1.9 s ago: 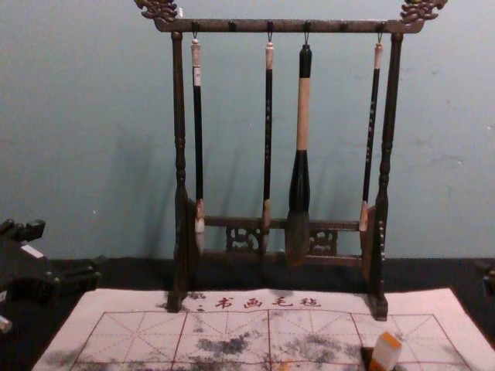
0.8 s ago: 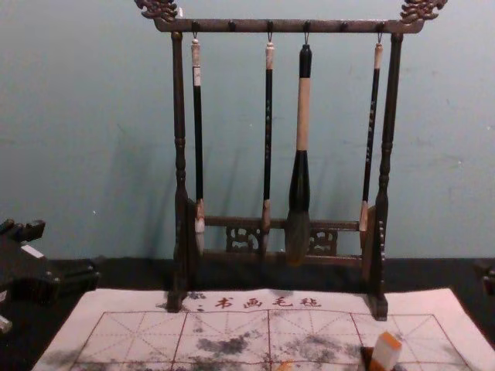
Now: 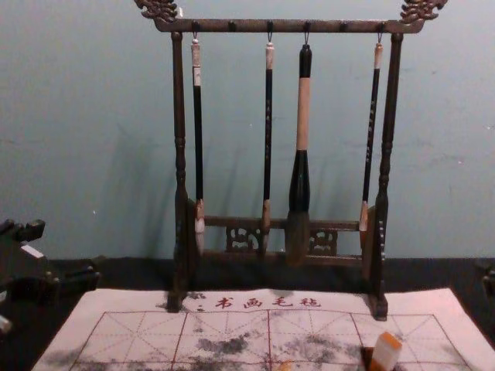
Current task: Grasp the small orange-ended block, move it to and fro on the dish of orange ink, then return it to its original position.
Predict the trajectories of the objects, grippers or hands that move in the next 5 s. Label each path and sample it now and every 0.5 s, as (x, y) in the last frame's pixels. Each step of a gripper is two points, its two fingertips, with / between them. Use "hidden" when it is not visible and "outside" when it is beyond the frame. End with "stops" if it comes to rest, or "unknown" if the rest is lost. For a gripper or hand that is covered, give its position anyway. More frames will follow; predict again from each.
small orange-ended block: (384, 358) (384, 358) (384, 358) (384, 358) (384, 358) (384, 358) (384, 358) (384, 358) (385, 358) (388, 348) (395, 322)
robot's right gripper: (481, 267)/outside (481, 320)/outside outside outside/(443, 346) outside/(418, 334) (359, 369)/(408, 329) (357, 368)/(406, 328) (361, 363)/(400, 332) (375, 353)/(390, 340) (381, 348)/(389, 343) (395, 304)/(402, 300)

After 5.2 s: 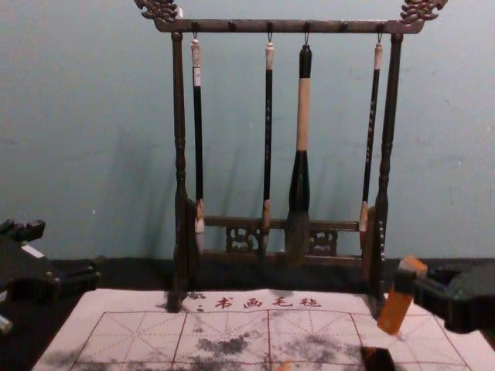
small orange-ended block: (401, 295) (352, 304) (303, 329) (280, 344) (270, 350) (271, 354) (279, 356) (290, 358) (293, 364) (280, 367) (261, 367)
robot's right gripper: (401, 275)/(409, 271) (348, 283)/(354, 278) (297, 316)/(304, 311) (273, 328)/(280, 322) (263, 339)/(270, 333) (264, 343)/(271, 337) (274, 339)/(281, 332) (285, 346)/(291, 339) (292, 358)/(299, 351) outside/(281, 363) outside/(258, 364)

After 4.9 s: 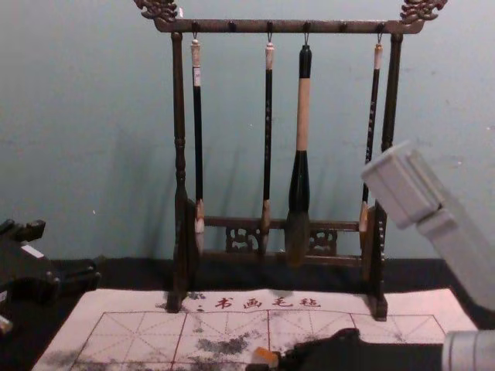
small orange-ended block: (263, 369) (257, 363) (266, 357) (288, 358) (290, 363) (270, 366) (260, 361) (281, 354) (294, 359) (285, 366) (265, 366)
robot's right gripper: outside/(262, 366) (244, 362)/(252, 355) (261, 343)/(268, 337) (284, 343)/(291, 337) (288, 356)/(295, 349) (262, 366)/(269, 359) (253, 354)/(261, 348) (277, 340)/(284, 334) (291, 350)/(298, 344) (278, 366)/(285, 359) (255, 365)/(263, 358)

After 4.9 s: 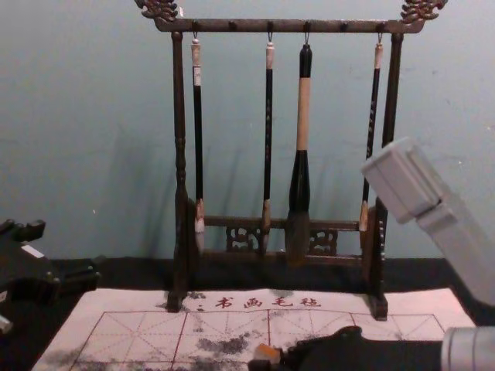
small orange-ended block: (265, 367) (267, 358) (280, 355) (293, 359) (286, 363) (267, 365) (264, 357) (275, 350) (288, 333) (312, 322) (346, 324)
robot's right gripper: (257, 367)/(264, 360) (258, 346)/(265, 340) (274, 339)/(281, 333) (291, 349)/(298, 342) (288, 364)/(295, 357) (260, 368)/(268, 361) (254, 346)/(261, 340) (275, 336)/(282, 330) (278, 324)/(286, 318) (333, 270)/(340, 266) (394, 280)/(401, 277)

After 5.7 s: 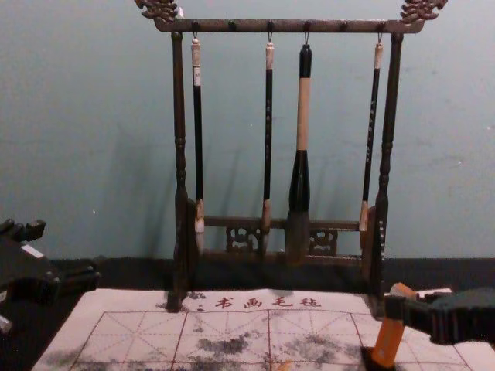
small orange-ended block: (393, 325) (391, 326) (390, 333) (388, 342) (384, 351) (383, 352) (380, 354) (394, 358) stops
robot's right gripper: (393, 303)/(401, 301) (390, 304)/(398, 302) (392, 311)/(400, 308) (384, 324)/(392, 321) (380, 338)/(388, 335) (380, 339)/(388, 335) (367, 341)/(394, 330) (355, 347)/(406, 326) (359, 301)/(414, 284) (423, 272)/(485, 256) (434, 294)/outside

